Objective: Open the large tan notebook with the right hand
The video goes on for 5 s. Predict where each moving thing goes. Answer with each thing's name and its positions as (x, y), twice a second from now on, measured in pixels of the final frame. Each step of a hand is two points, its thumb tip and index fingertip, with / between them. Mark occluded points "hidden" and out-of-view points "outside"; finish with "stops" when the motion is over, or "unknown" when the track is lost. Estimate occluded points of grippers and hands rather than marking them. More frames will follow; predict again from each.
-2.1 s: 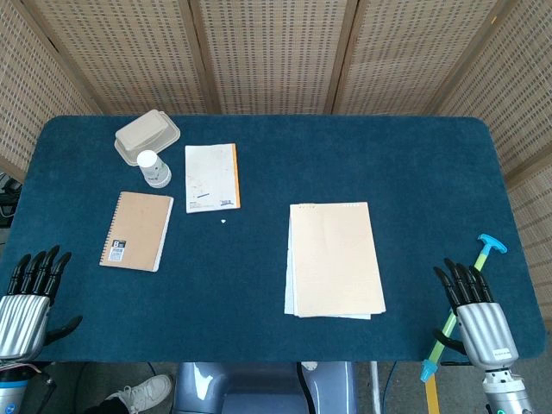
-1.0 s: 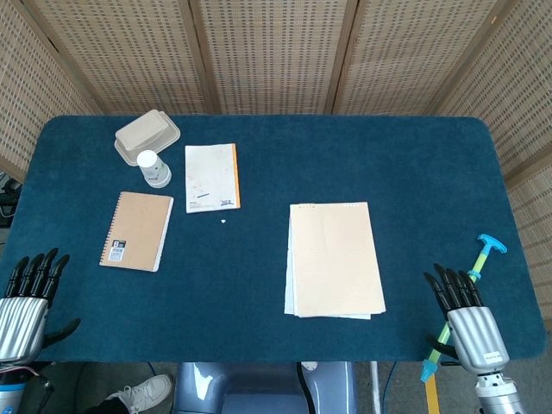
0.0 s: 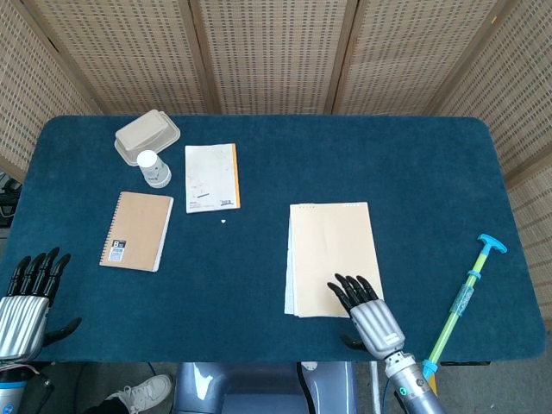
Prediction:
large tan notebook: (335, 260) (335, 260) (335, 260) (335, 260) (333, 255) (330, 245) (327, 238) (322, 228) (319, 222) (318, 217) (322, 223)
left robot hand: (80, 319)/(69, 254) (80, 319)/(70, 254) (82, 318)/(71, 254) (82, 318)/(72, 254) (83, 319)/(72, 255) (84, 320)/(73, 256) (84, 321)/(74, 256) (85, 321)/(74, 256) (85, 321)/(76, 256) (88, 323)/(78, 258) (89, 323)/(81, 260)
right robot hand: (342, 336)/(328, 284) (345, 327)/(333, 277) (350, 321)/(340, 273) (351, 317)/(342, 272) (350, 310)/(341, 268) (351, 294)/(340, 257) (344, 285)/(333, 246) (336, 273)/(326, 231) (336, 266)/(329, 214) (339, 249)/(331, 228) (342, 233)/(336, 226)

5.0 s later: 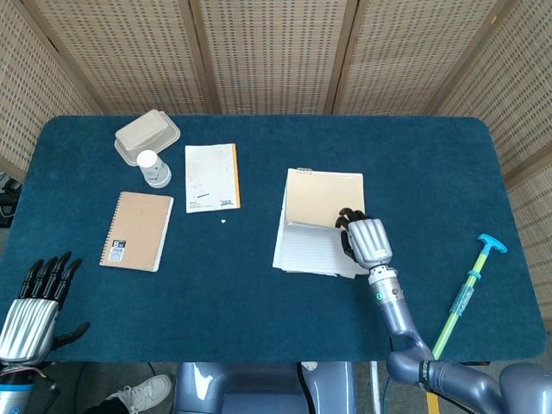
large tan notebook: (322, 223) (327, 234) (341, 259) (361, 288) (367, 307) (360, 315) (341, 309) (330, 297) (329, 282) (330, 262) (328, 258)
left robot hand: (89, 323)/(81, 260) (90, 324)/(82, 260) (91, 325)/(83, 261) (92, 326)/(85, 262) (92, 326)/(84, 262) (91, 325)/(83, 262) (92, 324)/(85, 260) (89, 320)/(81, 256) (88, 317)/(78, 253) (86, 312)/(76, 248) (86, 309)/(75, 246)
right robot hand: (342, 233)/(336, 226) (346, 246)/(339, 240) (367, 270)/(359, 264) (394, 300)/(384, 294) (400, 323)/(390, 316) (388, 334)/(377, 326) (366, 301)/(355, 293) (350, 253)/(341, 245) (349, 217)/(340, 208) (354, 183)/(348, 173) (352, 171)/(347, 160)

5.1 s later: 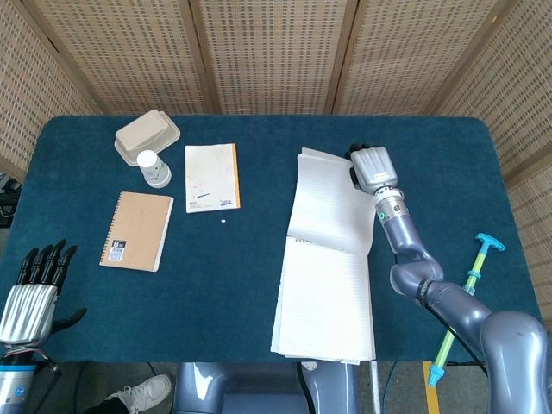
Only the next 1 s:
right robot hand: (352, 169)/(347, 157) (366, 199)/(358, 148) (408, 234)/(403, 175)

